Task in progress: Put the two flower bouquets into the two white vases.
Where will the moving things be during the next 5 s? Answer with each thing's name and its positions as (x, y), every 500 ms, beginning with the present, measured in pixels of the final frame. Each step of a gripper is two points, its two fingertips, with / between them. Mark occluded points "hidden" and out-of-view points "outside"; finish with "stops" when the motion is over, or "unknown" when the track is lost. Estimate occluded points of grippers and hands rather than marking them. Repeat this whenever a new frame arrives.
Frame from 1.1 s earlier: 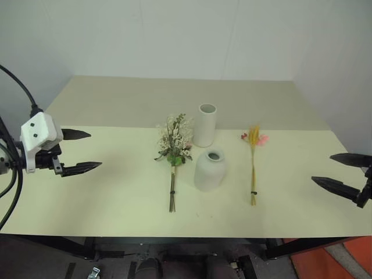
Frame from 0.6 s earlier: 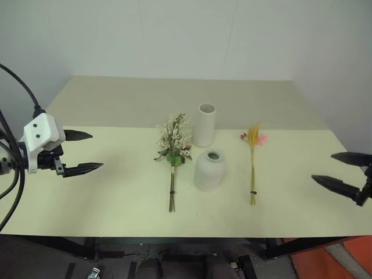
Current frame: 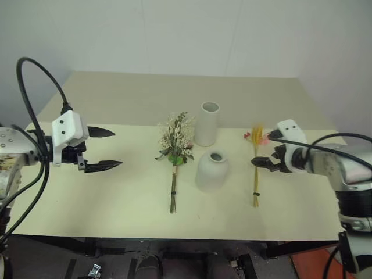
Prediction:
yellow wheat bouquet with pink flowers: (253, 160) (253, 160) (256, 128) (259, 34) (236, 33) (220, 52) (210, 82) (217, 90) (220, 90) (223, 90) (225, 91)
white flower bouquet with green leaves: (174, 156) (174, 156) (173, 156) (170, 156) (169, 156) (166, 156) (168, 156) (172, 155) (174, 156) (176, 156) (186, 116)
left gripper: (115, 134)/(123, 162) (130, 139)/(136, 168) (133, 141)/(139, 169) (131, 140)/(138, 169) (128, 143)/(134, 171) (124, 145)/(131, 173) (128, 139)/(139, 162) (141, 134)/(157, 152) (159, 144)/(170, 161) (173, 156)/(181, 169) (186, 125)/(192, 134)
right gripper: (267, 136)/(251, 161) (254, 137)/(246, 162) (252, 115)/(250, 131) (254, 44)/(252, 47) (234, 35)/(230, 32) (218, 56)/(208, 55) (223, 80)/(200, 93) (255, 98)/(238, 118) (283, 112)/(266, 132) (310, 126)/(292, 146) (319, 135)/(301, 159)

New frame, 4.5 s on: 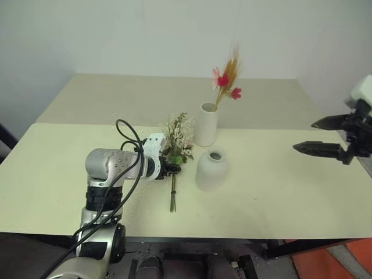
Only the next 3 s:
white flower bouquet with green leaves: (176, 156) (186, 116) (196, 76) (210, 47) (235, 64) (242, 73) (231, 96)
left gripper: (173, 156)/(181, 169) (186, 125)/(192, 134) (199, 95)/(204, 99) (214, 76)/(218, 77) (234, 97)/(238, 100) (238, 110)/(242, 114) (224, 121)/(239, 134)
right gripper: (310, 126)/(292, 146) (319, 135)/(301, 159) (327, 145)/(309, 171) (335, 153)/(316, 180) (338, 154)/(317, 180) (339, 152)/(317, 177) (336, 152)/(314, 177)

